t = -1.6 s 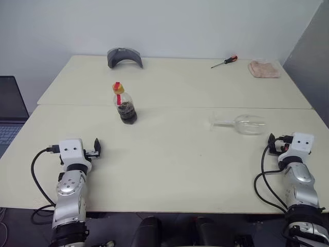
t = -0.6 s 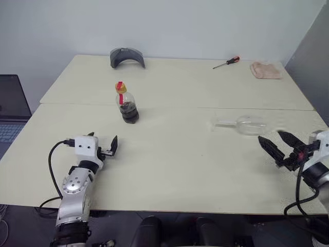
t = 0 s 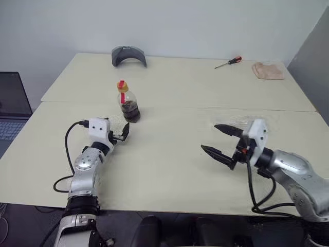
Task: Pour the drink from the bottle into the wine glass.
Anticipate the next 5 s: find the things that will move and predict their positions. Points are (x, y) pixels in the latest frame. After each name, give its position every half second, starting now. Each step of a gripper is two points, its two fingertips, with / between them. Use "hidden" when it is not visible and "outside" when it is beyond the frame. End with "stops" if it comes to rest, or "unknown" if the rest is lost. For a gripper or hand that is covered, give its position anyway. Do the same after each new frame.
plastic bottle of dark drink: (129, 104) (129, 104) (130, 103) (131, 103) (137, 108) (153, 118) (173, 129) (194, 140) (195, 143) (196, 143) (197, 144)
yellow bottle cap with red tape: (122, 85) (123, 85) (124, 84) (125, 84) (132, 89) (150, 100) (173, 111) (196, 122) (200, 125) (202, 126) (204, 128)
left gripper: (108, 118)/(129, 122) (115, 109)/(137, 112) (121, 102)/(143, 104) (124, 102)/(143, 103) (130, 106)/(146, 108) (147, 116)/(161, 121) (168, 128)/(180, 135) (190, 140)/(199, 149) (193, 140)/(204, 149) stops
right gripper: (200, 145)/(214, 126) (197, 147)/(210, 127) (194, 148)/(207, 128) (192, 147)/(205, 127) (193, 145)/(205, 125) (192, 142)/(204, 122) (188, 138)/(201, 118) (184, 134)/(198, 114) (187, 128)/(199, 114) (192, 128)/(197, 120) (197, 133)/(198, 122)

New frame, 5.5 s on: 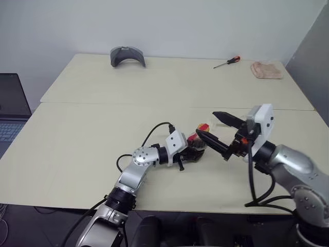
yellow bottle cap with red tape: (203, 129) (206, 127) (206, 127) (205, 127) (204, 126) (206, 125) (207, 125) (206, 126) (207, 126) stops
right gripper: (195, 129)/(212, 113) (191, 123)/(213, 112) (195, 124)/(206, 117) (197, 131)/(204, 122) (198, 136)/(207, 122) (193, 124)/(210, 109) (202, 129)/(218, 116) (196, 132)/(211, 115) (208, 137)/(223, 122) (219, 141)/(234, 128) (201, 131)/(217, 118)

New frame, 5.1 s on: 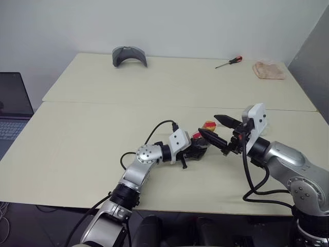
plastic bottle of dark drink: (201, 142) (201, 142) (201, 141) (201, 141) (199, 136) (191, 126) (152, 108) (130, 104) (127, 104) (125, 104) (124, 105)
yellow bottle cap with red tape: (210, 126) (210, 125) (217, 127) (234, 132) (259, 150) (261, 154) hidden hidden hidden hidden hidden
left gripper: (197, 139)/(207, 149) (197, 139)/(207, 148) (197, 139)/(208, 148) (197, 138)/(207, 147) (195, 134)/(205, 142) (186, 125)/(198, 132) (145, 109)/(160, 114) (123, 106)/(139, 109) (119, 105)/(140, 107) (117, 106)/(141, 107) (114, 109)/(136, 110)
right gripper: (198, 129)/(214, 116) (201, 126)/(212, 117) (209, 127)/(217, 122) (226, 132)/(234, 127) (248, 149)/(260, 145) (241, 151)/(258, 142) (200, 144)/(213, 124) (168, 141)/(179, 119) (164, 142)/(174, 120) (163, 144)/(172, 121) (165, 146)/(174, 122)

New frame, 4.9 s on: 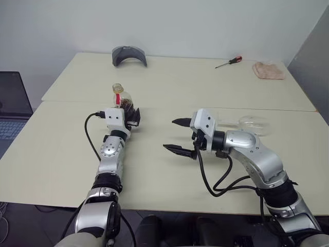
left gripper: (115, 107)/(138, 108) (107, 116)/(129, 121) (135, 120)/(154, 131) (161, 116)/(176, 132) (168, 120)/(180, 139) stops
right gripper: (163, 145)/(172, 121) (174, 149)/(183, 126) (203, 143)/(218, 124) (218, 139)/(236, 131) (221, 130)/(232, 139) (203, 126)/(217, 132) (214, 120)/(222, 132) (213, 118)/(220, 129) (217, 114)/(221, 127) (225, 110)/(226, 125) (232, 109)/(233, 124)

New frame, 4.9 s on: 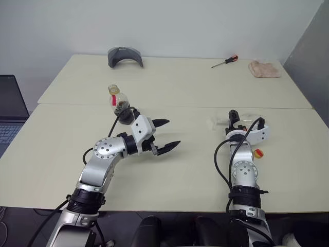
clear wine glass: (242, 124) (239, 122) (236, 115) (213, 102) (187, 110) (189, 114) (191, 118) (189, 119) (190, 119) (194, 120) (193, 120)
left gripper: (170, 121)/(181, 141) (171, 121)/(181, 141) (170, 120)/(181, 140) (162, 120)/(175, 138) (149, 124)/(163, 141) (147, 127)/(160, 145) (145, 130)/(158, 149) (140, 126)/(155, 143) (134, 121)/(152, 137) (114, 125)/(135, 132) (117, 115)/(139, 120)
right gripper: (233, 111)/(233, 125) (229, 103)/(231, 119) (222, 107)/(229, 107) (198, 107)/(206, 108) (175, 118)/(186, 119) (172, 126)/(189, 122) (170, 135)/(193, 126) (180, 147)/(200, 132) (190, 162)/(203, 141) (188, 167)/(199, 142) (186, 165)/(198, 140)

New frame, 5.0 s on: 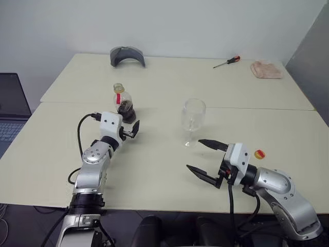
plastic bottle of dark drink: (124, 104) (123, 104) (123, 104) (123, 104) (123, 104) (125, 102) (131, 95) (157, 80) (170, 79) (171, 80) (172, 82)
left gripper: (117, 115)/(139, 120) (111, 111)/(134, 111) (105, 115)/(129, 118) (109, 112)/(133, 115) (114, 105)/(135, 109) (117, 102)/(134, 104) (123, 96)/(139, 99) (149, 83)/(163, 89) (162, 76)/(173, 86) (164, 74)/(171, 86) (167, 74)/(170, 88)
right gripper: (186, 165)/(198, 140) (186, 163)/(197, 139) (182, 164)/(194, 139) (181, 163)/(193, 138) (179, 163)/(191, 138) (179, 162)/(191, 138) (183, 157)/(195, 134) (188, 150)/(203, 128) (194, 136)/(212, 117) (191, 134)/(210, 117) (190, 132)/(209, 116)

